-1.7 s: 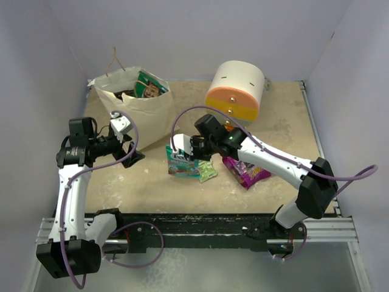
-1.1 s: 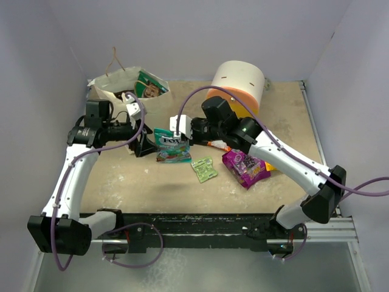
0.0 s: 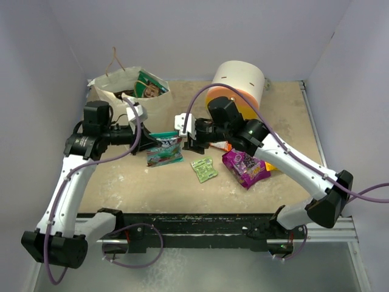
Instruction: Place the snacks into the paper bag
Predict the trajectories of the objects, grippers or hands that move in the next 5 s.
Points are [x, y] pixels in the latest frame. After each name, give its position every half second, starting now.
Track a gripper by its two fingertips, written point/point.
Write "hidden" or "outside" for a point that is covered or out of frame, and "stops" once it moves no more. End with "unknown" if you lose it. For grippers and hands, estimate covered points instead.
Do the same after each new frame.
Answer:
teal snack pouch: [164, 149] [123, 128] [102, 79] [110, 62] [122, 69] [128, 86] [132, 101] [134, 107] [135, 109] hidden hidden
robot's left gripper: [162, 142]/[162, 143] [126, 125]/[126, 126] [93, 74]/[93, 74] [107, 56]/[107, 56] [121, 61]/[121, 61] [124, 81]/[124, 81] [128, 100]/[128, 100] [129, 105]/[129, 105] [133, 109]/[133, 110] [132, 102]/[135, 108] [108, 86]/[124, 103]
robot's right gripper: [183, 147]/[183, 132] [205, 148]/[207, 133] [224, 154]/[229, 140] [225, 153]/[230, 140] [227, 152]/[233, 139] [228, 152]/[233, 139] [227, 152]/[233, 139] [227, 153]/[232, 139] [226, 153]/[232, 139] [226, 153]/[232, 139] [229, 149]/[236, 135]

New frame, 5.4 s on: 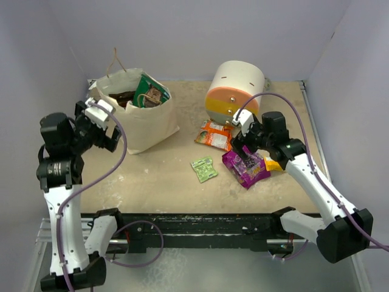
small yellow snack packet: [277, 164] [277, 164] [277, 164] [277, 164] [276, 164] [275, 163] [272, 151] [254, 134] [211, 136] [169, 139] hidden
robot's left gripper: [100, 115]/[123, 130] [114, 139]/[133, 151] [116, 141]/[134, 154] [115, 141]/[134, 154] [116, 139]/[135, 152] [118, 138]/[136, 152] [123, 138]/[139, 155] [127, 133]/[142, 148] [137, 121]/[151, 134] [143, 127]/[154, 129] [143, 131]/[153, 130]
robot's right gripper: [233, 149]/[245, 132] [245, 151]/[261, 135] [256, 153]/[272, 140] [271, 164]/[283, 150] [273, 177]/[278, 160] [272, 169]/[274, 161] [273, 157]/[274, 153] [246, 133]/[247, 128] [191, 137]/[192, 130] [164, 137]/[165, 131] [156, 140]/[158, 134]

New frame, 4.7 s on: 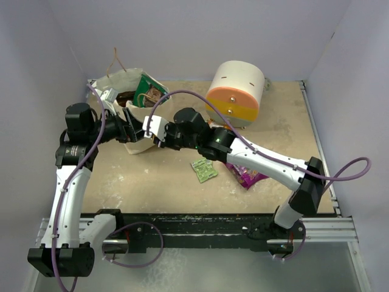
small yellow snack packet: [154, 139] hidden hidden hidden [111, 119] [114, 104] [118, 89] hidden hidden hidden hidden
robot's left gripper: [143, 129]/[154, 129] [145, 132]/[153, 131] [150, 134]/[151, 133] [144, 134]/[144, 134] [110, 117]/[110, 117] [106, 78]/[106, 78] [116, 78]/[116, 78] [121, 89]/[122, 89] [112, 88]/[123, 87] [104, 103]/[126, 111] [108, 124]/[130, 135]
robot's right gripper: [160, 139]/[161, 132] [154, 140]/[156, 134] [154, 142]/[156, 136] [162, 157]/[164, 138] [200, 153]/[204, 134] [219, 146]/[227, 127] [220, 146]/[228, 126] [220, 149]/[227, 130] [219, 149]/[227, 130] [213, 159]/[219, 142] [206, 170]/[212, 154]

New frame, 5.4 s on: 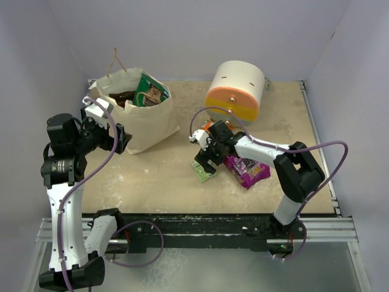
small light green packet: [204, 169] [199, 171] [198, 171] [197, 171] [194, 167] [180, 146] [168, 134] [156, 131] [144, 127] [119, 105] [112, 83]
robot's left gripper: [110, 124]/[131, 135] [109, 124]/[131, 135] [109, 125]/[131, 136] [109, 126]/[131, 138] [121, 138]/[138, 152] [135, 134]/[147, 149] [151, 130]/[158, 140] [160, 136]/[160, 136] [144, 132]/[144, 132] [101, 104]/[101, 104] [107, 80]/[107, 80]
robot's right gripper: [206, 171]/[214, 156] [199, 176]/[205, 161] [199, 177]/[205, 163] [202, 171]/[204, 166] [202, 168]/[203, 164] [186, 141]/[187, 138] [176, 137]/[176, 133] [173, 137]/[173, 133] [188, 147]/[192, 128] [218, 152]/[224, 135] [225, 150]/[233, 134]

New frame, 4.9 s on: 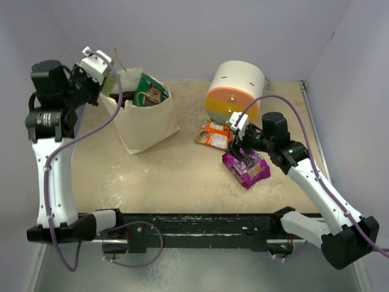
small light green packet: [108, 84] [119, 82] hidden hidden hidden hidden hidden hidden hidden hidden hidden
orange snack bag: [215, 135] [215, 135] [215, 135] [215, 135] [215, 135] [215, 135] [215, 135] [215, 135] [215, 135] [213, 136] [207, 137]
robot's left gripper: [103, 81]/[103, 81] [114, 77]/[114, 77] [122, 89]/[122, 90] [120, 96]/[125, 101] [105, 88]/[124, 104] [97, 105]/[121, 119] [102, 121]/[125, 135] [102, 124]/[125, 137] [103, 128]/[126, 142] [107, 131]/[129, 146] [120, 138]/[138, 155]
robot's right gripper: [224, 150]/[232, 133] [225, 150]/[233, 134] [226, 150]/[234, 134] [226, 150]/[234, 133] [226, 150]/[235, 133] [229, 150]/[238, 133] [216, 152]/[223, 135] [216, 150]/[222, 135] [217, 144]/[218, 139] [216, 141]/[216, 141] [210, 139]/[210, 139]

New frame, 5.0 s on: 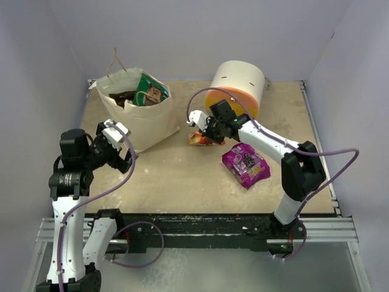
orange snack bag: [207, 137] [192, 142] [178, 153] [175, 157] [177, 159] [167, 153] [149, 129] [129, 102] [116, 82] [113, 73] [133, 93]
robot's left gripper: [120, 138]/[138, 155] [134, 144]/[144, 163] [151, 143]/[155, 165] [159, 149]/[160, 163] [160, 157]/[160, 158] [149, 154]/[150, 156] [131, 141]/[133, 143] [112, 115]/[114, 117] [91, 75]/[93, 77] [96, 74]/[98, 76] [119, 88]/[120, 90]
robot's right gripper: [210, 139]/[210, 139] [198, 141]/[198, 141] [186, 152]/[186, 151] [184, 154]/[184, 153] [186, 157]/[184, 149] [211, 143]/[214, 124] [226, 147]/[235, 127] [230, 148]/[241, 129] stops

